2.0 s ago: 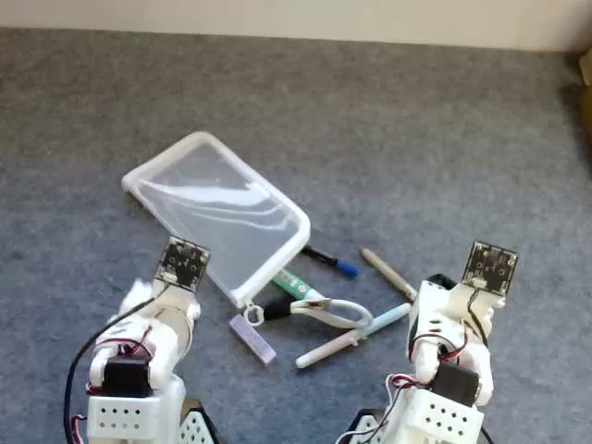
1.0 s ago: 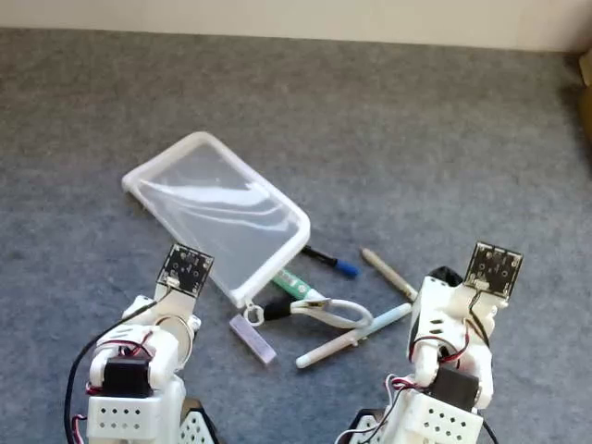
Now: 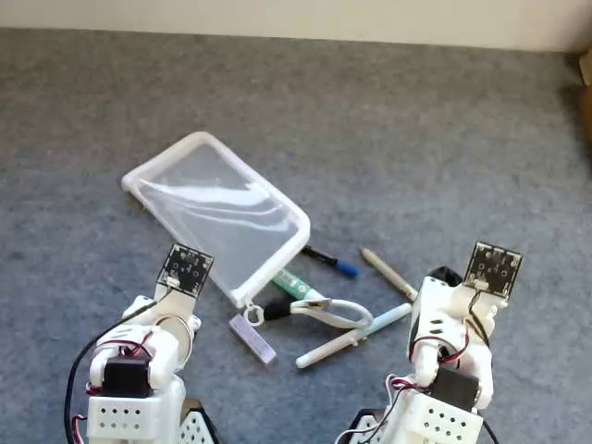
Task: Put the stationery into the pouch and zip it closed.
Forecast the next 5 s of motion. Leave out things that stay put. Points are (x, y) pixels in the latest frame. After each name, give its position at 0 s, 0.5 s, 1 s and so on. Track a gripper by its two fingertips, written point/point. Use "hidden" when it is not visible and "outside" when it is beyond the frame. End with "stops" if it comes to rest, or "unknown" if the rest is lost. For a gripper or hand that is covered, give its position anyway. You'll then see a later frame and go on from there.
left gripper: (157, 307)/(165, 309) (157, 307)/(165, 309) (157, 307)/(165, 309) (152, 305)/(160, 307) (147, 304)/(155, 306) (138, 303)/(146, 304) (129, 302)/(136, 302) (127, 302)/(135, 303) (121, 303)/(128, 303) (120, 303)/(128, 303) (120, 302)/(131, 299)
right gripper: (441, 268)/(448, 268) (441, 268)/(448, 268) (441, 268)/(448, 268) (433, 268)/(440, 268) (425, 268)/(433, 267) (392, 272)/(401, 269) (352, 277)/(363, 272) (276, 300)/(300, 281) (253, 310)/(280, 290) (253, 314)/(270, 300) (255, 304)/(260, 300)

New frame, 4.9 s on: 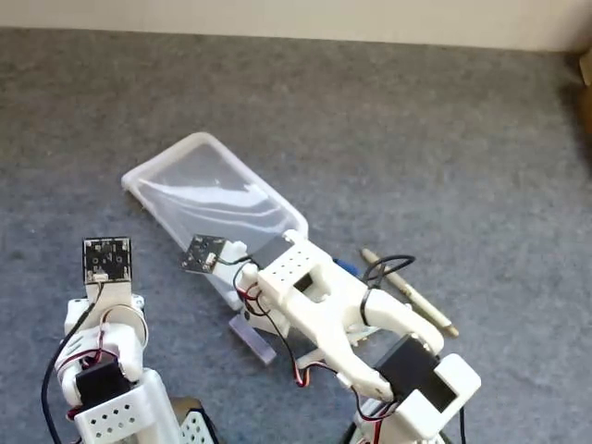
translucent zip pouch: (216, 217) (212, 201) (208, 194) (205, 191) (202, 188) (197, 186) (190, 185) (195, 190) (198, 194) (203, 194) (214, 193)
left gripper: (120, 303)/(128, 303) (117, 296)/(146, 283) (119, 276)/(169, 268) (138, 269)/(199, 267) (150, 263)/(213, 261) (152, 258)/(197, 253) (154, 254)/(174, 251) (149, 252)/(158, 251) (142, 252)/(149, 251) (142, 252)/(157, 249) (146, 251)/(173, 245)
right gripper: (255, 312)/(261, 307) (252, 275)/(257, 270) (236, 248)/(241, 243) (224, 239)/(230, 235) (215, 236)/(221, 231) (213, 243)/(219, 238) (217, 252)/(222, 248) (241, 247)/(246, 242) (270, 231)/(276, 226) (281, 227)/(287, 222) (282, 232)/(288, 227)

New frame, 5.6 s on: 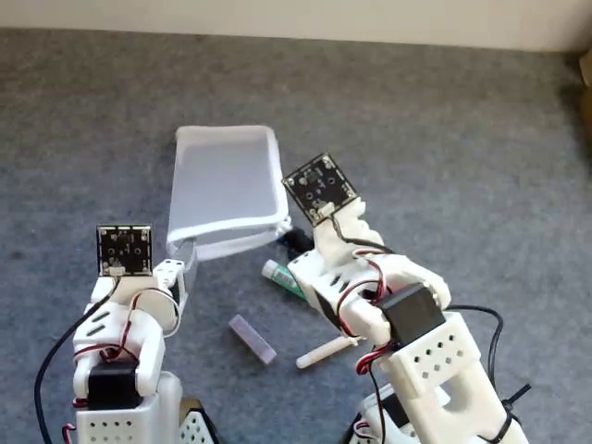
translucent zip pouch: (228, 192) (228, 196) (220, 203) (219, 215) (215, 222) (206, 226) stops
left gripper: (151, 250)/(192, 241) (158, 250)/(190, 245) (156, 249)/(164, 248) (155, 252)/(162, 251) (149, 250)/(156, 250) (132, 236)/(139, 236) (126, 227)/(132, 227) (127, 224)/(133, 224) (123, 222)/(129, 222) stops
right gripper: (284, 238)/(290, 232) (282, 250)/(289, 244) (279, 248)/(287, 241) (304, 262)/(320, 252) (328, 263)/(353, 251) (347, 263)/(375, 250) (356, 266)/(384, 252) (359, 270)/(386, 253) (363, 271)/(389, 252) (367, 267)/(387, 253) (369, 264)/(379, 257)

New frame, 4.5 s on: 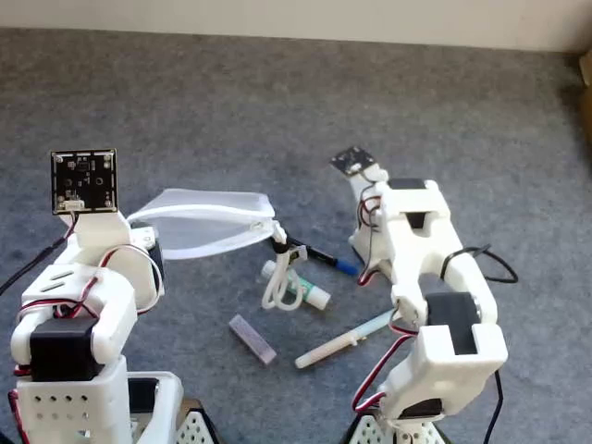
beige pen: hidden (401, 298) (409, 296) (395, 292) (382, 272) (371, 261) (346, 253) (294, 249) (256, 245) (232, 236) (219, 234)
right gripper: (367, 267)/(387, 253) (369, 264)/(379, 257) (375, 260)/(385, 254) (374, 244)/(386, 241) (364, 214)/(378, 211) (350, 211)/(367, 208) (322, 217)/(339, 210) (267, 223)/(285, 209) (233, 230)/(249, 215) (212, 224)/(227, 209) (201, 230)/(215, 216)

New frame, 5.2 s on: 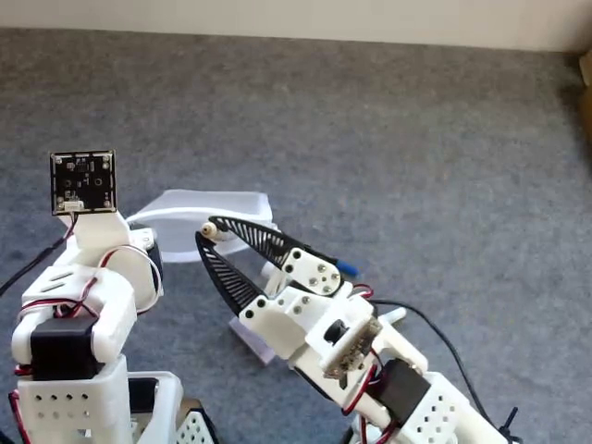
translucent zip pouch: (203, 225) (203, 225) (203, 225) (193, 223) (184, 222) (175, 220) stops
beige pen: (215, 234) (216, 230) (210, 229) (201, 227) (193, 225) (184, 223) stops
blue and black marker: (303, 248) (303, 248) (303, 248) (303, 248) (303, 248) (303, 248) (303, 248) (303, 248) (304, 248) (309, 249) (322, 244)
left gripper: (120, 223)/(127, 223) (120, 223)/(127, 223) (120, 223)/(127, 223) (111, 224)/(117, 223) (101, 224)/(108, 224) (92, 225)/(98, 224) stops
right gripper: (197, 232)/(210, 218) (200, 231)/(227, 194) (200, 238)/(226, 202) (240, 240)/(268, 212) (279, 241)/(310, 221) (319, 243)/(352, 231) (321, 257)/(351, 241) (322, 268)/(348, 248) (319, 269)/(342, 248) (323, 267)/(337, 253) (338, 267)/(346, 259)

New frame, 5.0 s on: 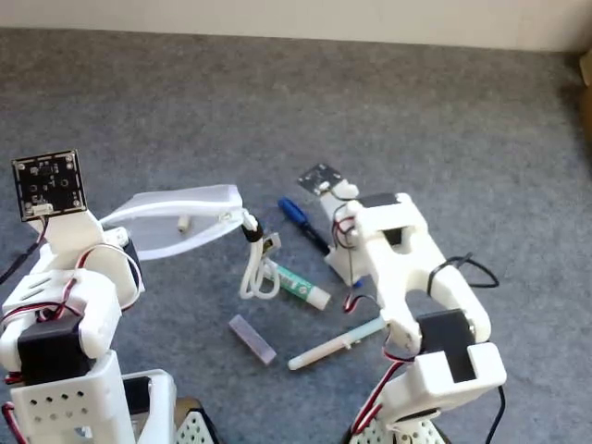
blue and black marker: (322, 244) (352, 251) (359, 261) (353, 263) (353, 263) (353, 263) (353, 263) (352, 264) (344, 271) (348, 245) (352, 236)
right gripper: (338, 267)/(346, 259) (365, 279)/(375, 273) (373, 285)/(386, 276) (370, 270)/(395, 255) (344, 254)/(371, 238) (327, 239)/(352, 223) (317, 235)/(341, 218) (319, 236)/(338, 221) (320, 234)/(332, 227) (332, 206)/(345, 203) (333, 179)/(347, 175)

